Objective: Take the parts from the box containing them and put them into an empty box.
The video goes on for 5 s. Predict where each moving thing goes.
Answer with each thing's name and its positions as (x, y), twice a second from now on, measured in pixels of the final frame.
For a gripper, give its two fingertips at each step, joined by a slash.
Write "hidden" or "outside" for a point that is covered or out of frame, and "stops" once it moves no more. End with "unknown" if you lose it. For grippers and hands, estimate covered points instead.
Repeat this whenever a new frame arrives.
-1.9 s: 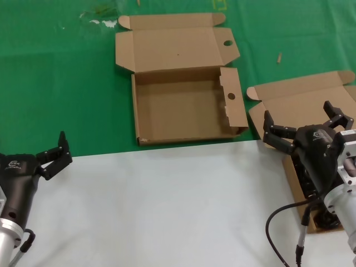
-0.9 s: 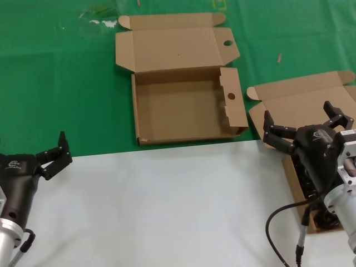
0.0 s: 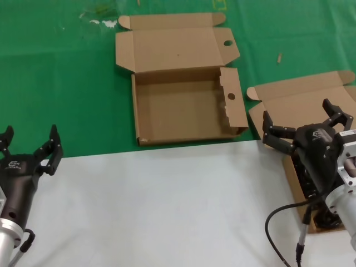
bundled black power cord: (338, 171) (338, 171) (338, 171) (338, 171) (338, 171) (338, 171) (338, 171) (338, 171) (338, 171) (337, 167) (335, 160)
robot's left gripper: (8, 129)/(53, 128) (22, 125)/(41, 125) (28, 124)/(35, 124) stops
robot's right gripper: (265, 115)/(322, 103) (269, 117)/(324, 88) (279, 135)/(317, 85) (304, 162)/(321, 102) (331, 182)/(327, 120) (347, 203)/(329, 145) outside/(336, 149) (354, 205)/(336, 154) (348, 199)/(335, 158) (337, 186)/(331, 166) (333, 166)/(330, 156)

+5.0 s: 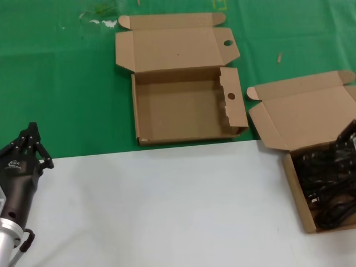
bundled black power cord: (335, 160) (289, 89) (209, 59) (178, 80) (174, 92) (176, 101) (178, 111) stops
robot's left gripper: (30, 124)/(34, 124) (30, 124)/(34, 124) (30, 124)/(34, 124) (30, 124)/(34, 124) (30, 124)/(34, 124) (30, 124)/(34, 124) (30, 124)/(34, 124) (30, 124)/(34, 124) (23, 125)/(40, 125) (10, 128)/(51, 127) (1, 131)/(57, 130)
robot's right gripper: (333, 166)/(330, 156) (282, 96)/(280, 85) (203, 66)/(202, 55) (164, 87)/(162, 77) (168, 96)/(165, 86) (167, 89)/(164, 69) (156, 46)/(173, 6) (158, 41)/(179, 3) (163, 59)/(204, 3) (179, 64)/(228, 18) (203, 74)/(257, 40)

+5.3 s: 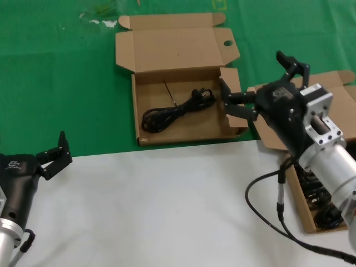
robot's right gripper: (220, 83)/(276, 57) (252, 104)/(309, 90) (264, 114)/(321, 104) stops

